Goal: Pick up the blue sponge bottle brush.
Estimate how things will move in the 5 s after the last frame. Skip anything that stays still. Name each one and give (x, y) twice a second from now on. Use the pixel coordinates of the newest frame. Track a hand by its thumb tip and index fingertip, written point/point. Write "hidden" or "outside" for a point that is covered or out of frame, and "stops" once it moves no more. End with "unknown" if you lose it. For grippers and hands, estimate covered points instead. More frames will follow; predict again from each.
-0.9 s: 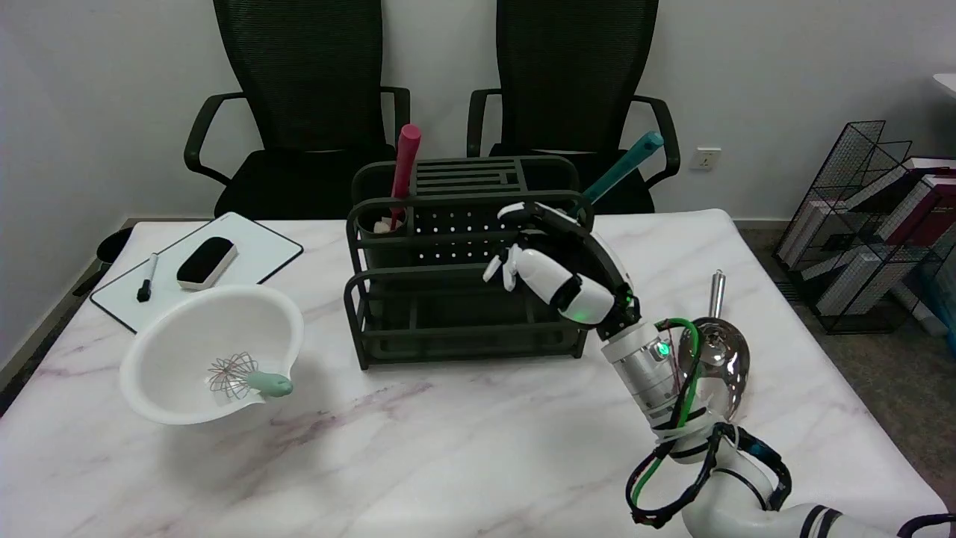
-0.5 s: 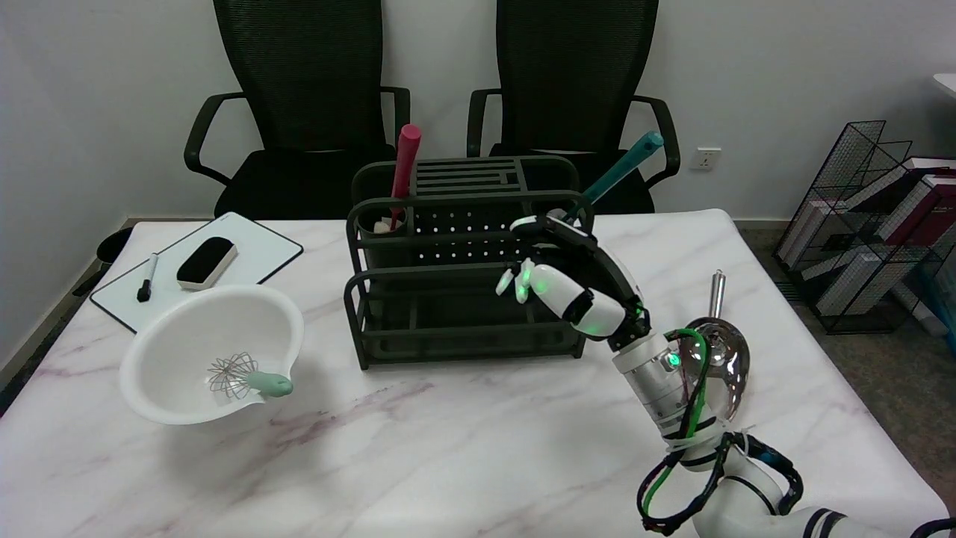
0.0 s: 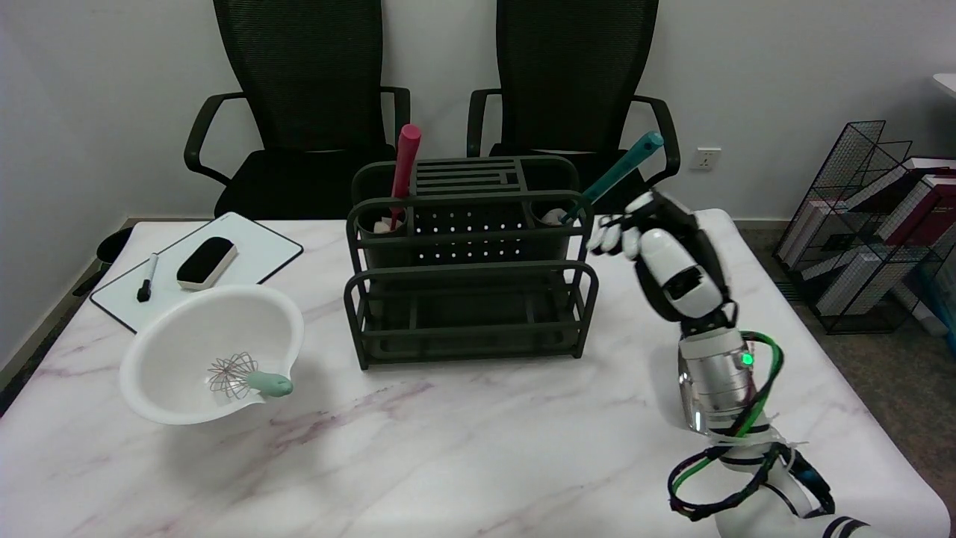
five-fingered robot hand: (644, 235)/(605, 221) (738, 226)/(735, 151) (727, 217)/(753, 152) (687, 196)/(715, 148) (657, 160)/(674, 118) (640, 145)/(653, 99) (623, 135)/(633, 87) (610, 131)/(612, 94) (600, 127)/(596, 107) (595, 123)/(592, 116) (593, 120)/(588, 134)

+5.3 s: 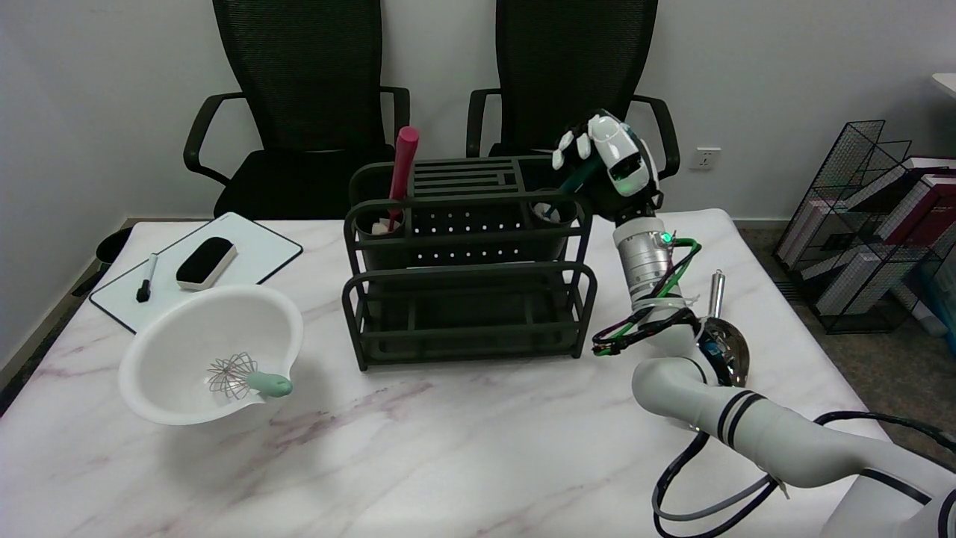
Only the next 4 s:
blue sponge bottle brush: (577, 182) (570, 178) (563, 175) (558, 167) (553, 153) (552, 137) (558, 120) (572, 100) (602, 90)
dark green utensil rack: (468, 262) (460, 262) (450, 263) stops
red sponge bottle brush: (394, 196) (386, 197) (374, 198) stops
five-fingered robot hand: (592, 120)/(583, 143) (575, 111)/(577, 149) (565, 105)/(576, 152) (551, 95)/(572, 146) (533, 77)/(562, 130) (525, 54)/(559, 111) (531, 30)/(567, 90) (547, 8)/(587, 71) (580, 0)/(623, 58)

